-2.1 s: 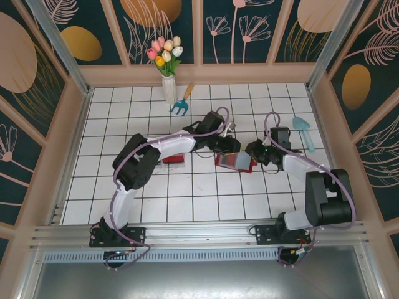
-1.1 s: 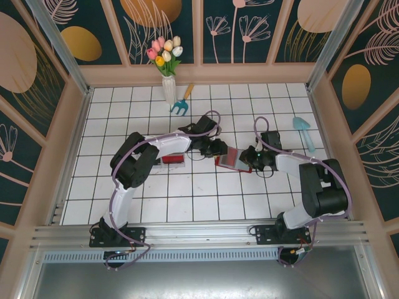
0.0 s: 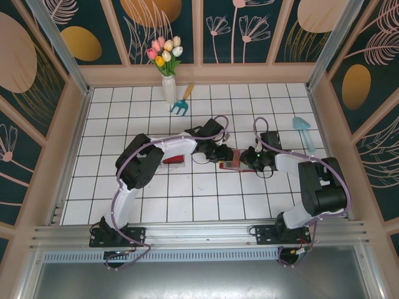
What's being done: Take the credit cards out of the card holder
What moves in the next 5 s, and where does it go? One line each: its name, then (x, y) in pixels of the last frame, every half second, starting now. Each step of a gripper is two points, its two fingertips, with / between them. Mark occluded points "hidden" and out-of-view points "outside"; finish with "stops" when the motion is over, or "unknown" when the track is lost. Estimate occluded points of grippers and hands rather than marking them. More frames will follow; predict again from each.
robot's left gripper: (227, 160)/(232, 160) (224, 158)/(230, 157) (224, 159)/(230, 158) (231, 156)/(236, 155) (239, 152)/(244, 151) (240, 153)/(244, 152) (241, 152)/(247, 151) (237, 153)/(244, 152) stops
robot's right gripper: (240, 159)/(242, 161) (240, 160)/(242, 161) (240, 160)/(242, 161) (239, 160)/(241, 161) (246, 154)/(249, 157) (247, 153)/(251, 156) (248, 154)/(252, 157) (248, 154)/(252, 158) (248, 154)/(252, 158) (245, 155)/(250, 160) (243, 158)/(248, 163)

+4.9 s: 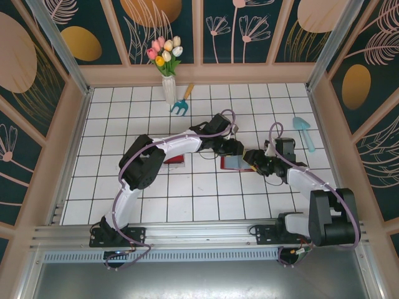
black credit card: hidden (239, 157) (234, 157) stops
robot's left gripper: (236, 154)/(242, 153) (236, 154)/(242, 153) (228, 150)/(237, 149) (224, 147)/(227, 146) (223, 155)/(225, 155) stops
robot's right gripper: (243, 158)/(248, 163) (243, 160)/(248, 166) (246, 160)/(253, 166) (249, 150)/(253, 154) (239, 155)/(241, 157) (237, 156)/(239, 158) (235, 156)/(238, 158) (236, 156)/(236, 157) (241, 157)/(241, 157) (236, 157)/(239, 160) (236, 155)/(240, 158)

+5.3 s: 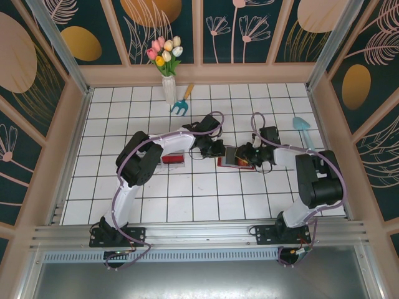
black credit card: (233, 156) (231, 156) (232, 156) (240, 155) (244, 150) (239, 131) (233, 119) (227, 119) (208, 121) hidden hidden
robot's left gripper: (221, 155)/(223, 155) (221, 155)/(223, 155) (221, 155)/(223, 155) (221, 156)/(223, 155) (221, 155)/(223, 154) (215, 125)/(221, 123) (219, 119)/(222, 117) (222, 119)/(223, 118) (212, 123)/(212, 123) (160, 145)/(160, 145) (142, 167)/(142, 166)
robot's right gripper: (236, 155)/(241, 158) (233, 155)/(235, 156) (237, 156)/(237, 156) (244, 154)/(244, 154) (251, 151)/(251, 151) (248, 137)/(248, 137) (237, 119)/(237, 119) (233, 119)/(234, 119) (232, 115)/(238, 122) (225, 113)/(238, 119) (223, 113)/(238, 118)

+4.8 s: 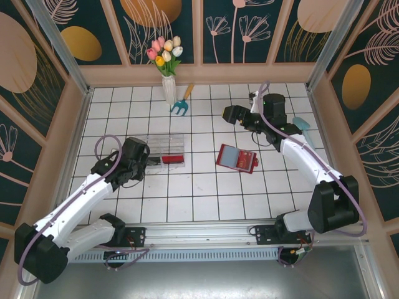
robot's left gripper: (143, 162)/(143, 161) (145, 164)/(145, 164) (147, 162)/(147, 162) (147, 159)/(147, 159) (146, 159)/(146, 159) (148, 153)/(149, 143) (172, 127)/(179, 122) (222, 144)/(228, 142) (233, 156)/(239, 154) (235, 157)/(240, 156) (239, 154)/(244, 154)
robot's right gripper: (223, 113)/(238, 118) (225, 115)/(240, 120) (225, 116)/(240, 122) (225, 116)/(240, 122) (225, 118)/(240, 123) (226, 120)/(241, 126) (234, 135)/(246, 141) (251, 159)/(251, 159) stops

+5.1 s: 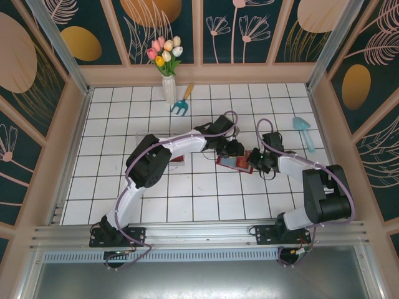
red credit card: (244, 160) (244, 160) (244, 160) (241, 158) (227, 151) (213, 141) hidden hidden hidden hidden hidden
robot's left gripper: (237, 155)/(242, 154) (235, 158)/(240, 157) (238, 158)/(239, 158) (236, 158)/(236, 158) (225, 150)/(225, 150) (204, 142)/(204, 142) (171, 156)/(171, 156) (168, 160)/(168, 160) (173, 157)/(173, 156) (173, 158)/(173, 158) (170, 162)/(170, 161)
robot's right gripper: (250, 161)/(250, 162) (249, 161)/(250, 162) (249, 162)/(249, 162) (249, 161)/(250, 162) (250, 161)/(251, 162) (244, 140)/(255, 146) (236, 130)/(253, 137) (235, 129)/(252, 136) (233, 130)/(250, 136) (230, 132)/(248, 137) (226, 134)/(244, 138)

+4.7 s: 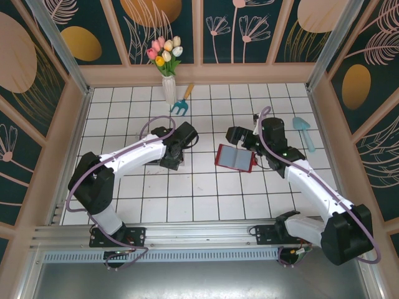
robot's left gripper: (172, 159)/(172, 159) (169, 161)/(169, 160) (171, 158)/(171, 158) (171, 156)/(171, 155) (170, 154)/(170, 154) (172, 154)/(172, 153) (172, 151)/(172, 151) (172, 153)/(172, 153) (167, 154)/(167, 154) (161, 158)/(161, 157) (158, 159)/(158, 159)
robot's right gripper: (229, 132)/(246, 137) (226, 135)/(243, 139) (225, 135)/(243, 139) (225, 135)/(243, 139) (225, 135)/(243, 139) (225, 135)/(243, 139) (226, 135)/(243, 139) (225, 136)/(243, 139) (212, 145)/(222, 146) (192, 145)/(193, 145) (175, 161)/(176, 160)

